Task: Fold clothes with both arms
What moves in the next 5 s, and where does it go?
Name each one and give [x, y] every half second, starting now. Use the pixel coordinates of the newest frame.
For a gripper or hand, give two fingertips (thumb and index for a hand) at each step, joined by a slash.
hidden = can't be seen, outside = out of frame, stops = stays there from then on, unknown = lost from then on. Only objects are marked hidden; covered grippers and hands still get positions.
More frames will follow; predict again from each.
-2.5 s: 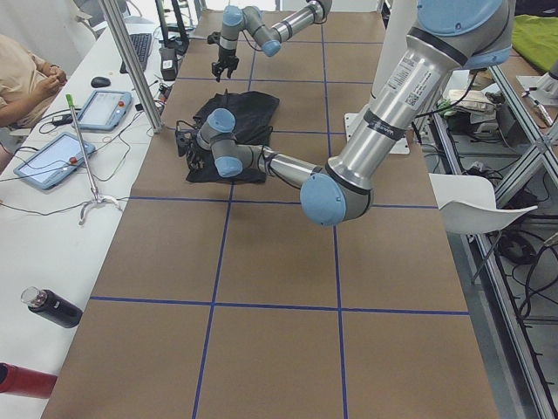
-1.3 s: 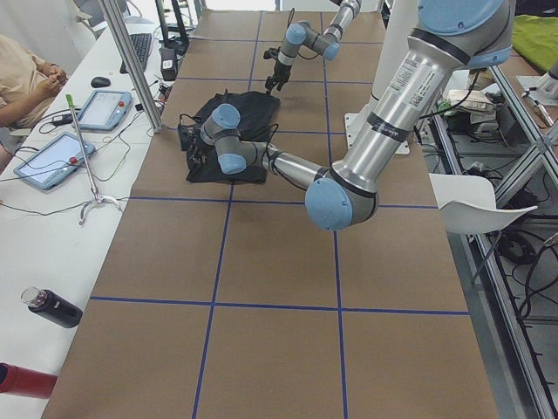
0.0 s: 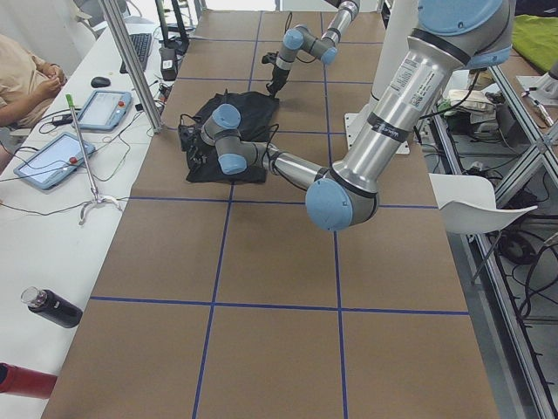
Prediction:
black garment: [234, 136] [234, 135] [248, 127] [266, 120] [280, 117] [293, 114] stops
robot's left gripper: [193, 159]/[192, 152] [193, 157]/[192, 151] [196, 151]/[195, 144] [207, 142]/[206, 135] [218, 134]/[217, 127] [238, 131]/[237, 123] [270, 141]/[266, 133] [290, 153]/[286, 146] [292, 157]/[288, 150] [291, 158]/[288, 152] [287, 155]/[287, 155]
robot's right gripper: [270, 98]/[273, 97] [273, 94]/[273, 94] [289, 82]/[289, 82] [325, 84]/[325, 84] [353, 88]/[353, 88] [347, 88]/[351, 84] [309, 77]/[321, 72] [295, 73]/[309, 70] stops

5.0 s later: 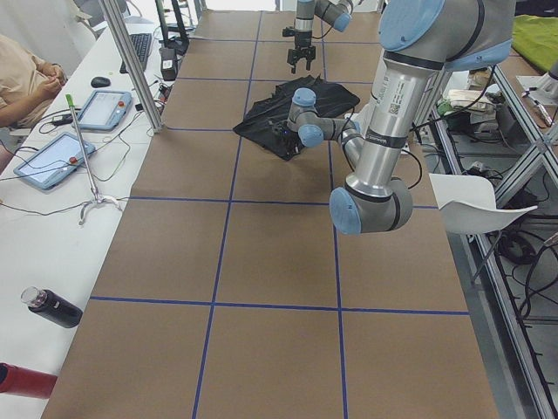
black garment: [296, 113] [282, 117] [267, 120] [259, 123] [256, 125] stops
robot's left gripper: [287, 155]/[287, 155] [270, 152]/[270, 152] [221, 142]/[221, 142] [194, 132]/[194, 132] [192, 134]/[193, 124] [207, 147]/[209, 129] [218, 156]/[220, 137] stops
robot's right gripper: [294, 74]/[307, 71] [294, 74]/[307, 71] [294, 74]/[307, 71] [293, 74]/[307, 71] [288, 77]/[301, 75] [301, 97]/[309, 90] [312, 106]/[311, 95] [311, 110]/[308, 102] [311, 112]/[308, 105] [311, 110]/[310, 108] [310, 109]/[310, 109]

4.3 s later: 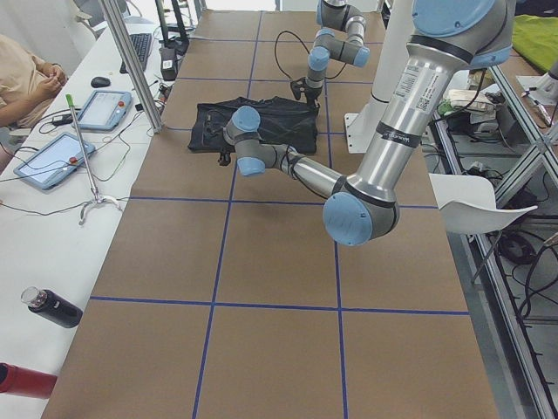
robot's right gripper: [311, 112]/[309, 106] [310, 109]/[310, 109] [311, 110]/[311, 110] [314, 114]/[311, 107] [313, 112]/[312, 109] [311, 107]/[311, 107] [317, 102]/[317, 102] [318, 102]/[317, 99] [314, 103]/[315, 95] [306, 105]/[314, 101] [306, 106]/[315, 102]

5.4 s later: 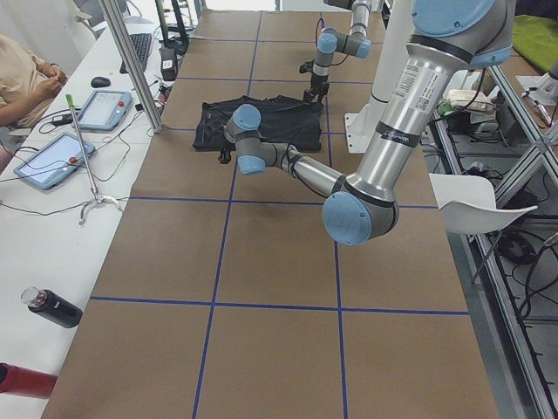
robot's left gripper: [220, 158]/[222, 139] [220, 158]/[222, 139] [220, 158]/[222, 139] [220, 158]/[222, 139] [233, 148]/[232, 128] [281, 142]/[275, 123] [317, 147]/[309, 131] [329, 149]/[321, 136] [328, 149]/[320, 137] stops
robot's right gripper: [308, 108]/[319, 103] [309, 109]/[319, 105] [311, 110]/[317, 107] [313, 107]/[314, 107] [314, 104]/[314, 104] [315, 100]/[315, 100] stops

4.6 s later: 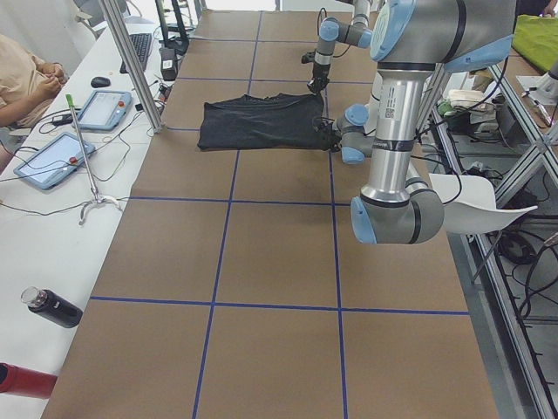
robot's left gripper: [326, 147]/[320, 136] [323, 147]/[318, 138] [319, 142]/[319, 142] [320, 133]/[320, 132] [328, 121]/[327, 121] [334, 105]/[334, 105] [322, 95]/[322, 95] [296, 94]/[296, 94] [269, 103]/[269, 103] [236, 117]/[236, 115] [215, 133]/[209, 114]
robot's right gripper: [315, 99]/[315, 99] [315, 99]/[316, 99] [315, 99]/[316, 99] [316, 98]/[316, 98] [324, 90]/[324, 90] [330, 84]/[331, 83] [316, 76]/[317, 76] [287, 73]/[288, 73] [268, 77]/[269, 77] [241, 88]/[242, 88] [214, 84]/[228, 82]

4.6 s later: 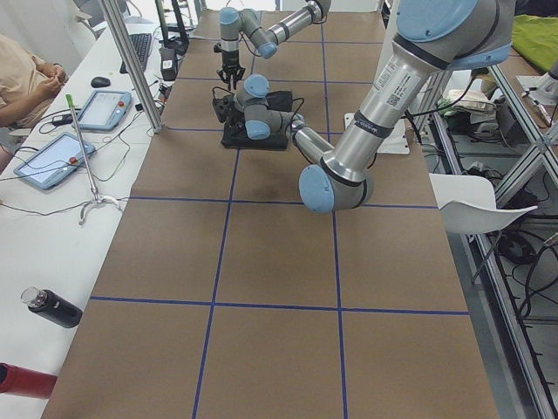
hand on the left: [58, 81]/[62, 86] [58, 81]/[62, 85] [58, 80]/[63, 85] [58, 80]/[63, 85] outside outside outside [17, 20]/[13, 12] [17, 15]/[12, 7] stops
robot's left gripper: [232, 122]/[229, 116] [214, 133]/[208, 113] [222, 136]/[220, 114] [218, 152]/[222, 129] [220, 159]/[225, 136] [221, 161]/[225, 137] [221, 163]/[225, 139] [221, 164]/[226, 141] [220, 182]/[232, 161] [211, 214]/[229, 195] [219, 247]/[236, 224]
robot's right gripper: [235, 90]/[238, 89] [213, 82]/[228, 80] [236, 83]/[252, 81] [269, 103]/[275, 101] [260, 119]/[260, 119] [232, 121]/[232, 121] [212, 113]/[212, 113] [223, 97]/[223, 97] [248, 55]/[248, 55] [266, 27]/[266, 25] [278, 12]/[279, 5]

